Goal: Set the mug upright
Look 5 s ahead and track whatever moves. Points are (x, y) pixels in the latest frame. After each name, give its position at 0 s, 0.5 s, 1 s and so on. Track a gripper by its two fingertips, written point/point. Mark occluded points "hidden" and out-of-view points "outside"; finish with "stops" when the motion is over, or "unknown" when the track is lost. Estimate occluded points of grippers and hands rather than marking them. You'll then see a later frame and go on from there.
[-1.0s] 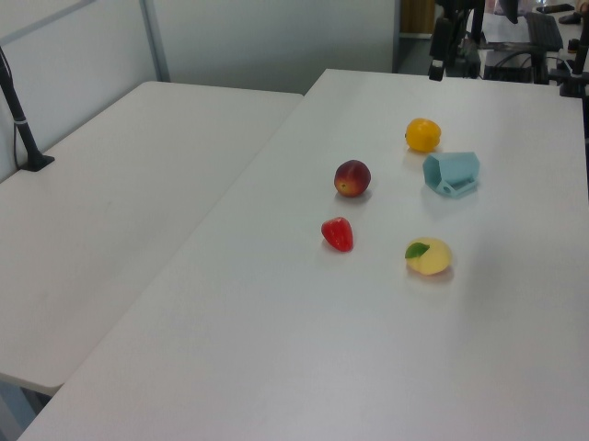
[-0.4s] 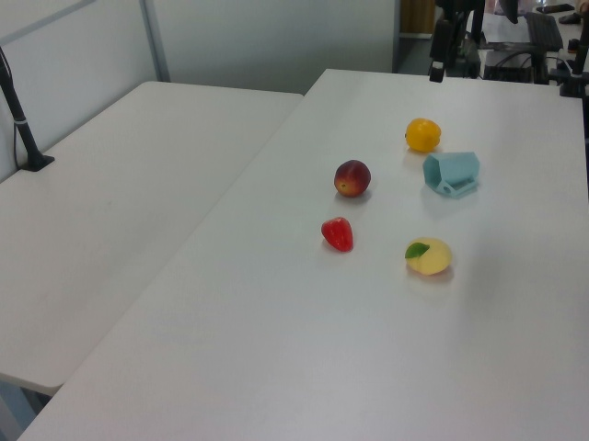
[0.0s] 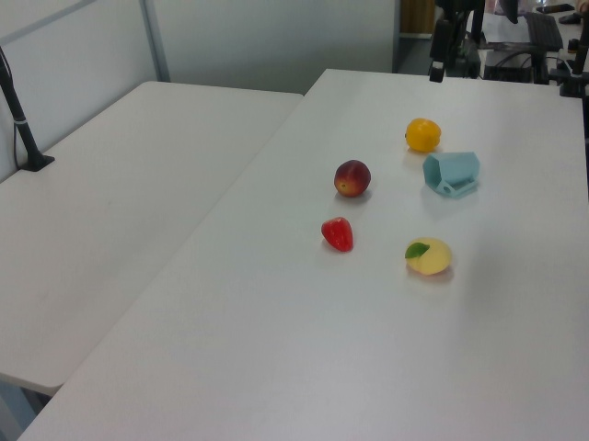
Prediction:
light blue mug: (451, 173) (451, 173) (451, 173) (451, 173) (451, 173) (451, 173) (451, 173) (451, 173) (451, 173) (452, 172) (446, 159)
black robot gripper: (436, 81)/(449, 66) (436, 82)/(449, 67) (430, 96)/(444, 79) (425, 91)/(440, 75) (426, 90)/(459, 72) (429, 107)/(468, 85) (425, 134)/(464, 112) (412, 155)/(452, 136) (426, 174)/(463, 151) (438, 178)/(471, 155) (439, 159)/(463, 147)

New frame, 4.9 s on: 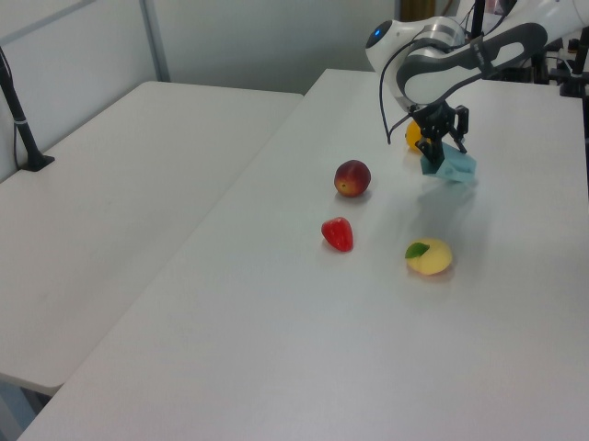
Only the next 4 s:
light blue mug: (447, 163) (442, 143) (435, 143) (428, 152) (423, 175) (417, 184) (412, 185) stops
black robot gripper: (439, 165)/(465, 152) (439, 136)/(454, 127) (431, 133)/(439, 125) (424, 141)/(427, 133) (420, 165)/(423, 155) (409, 170)/(414, 157) (400, 136)/(411, 119) (432, 78)/(445, 64) (462, 54)/(474, 42)

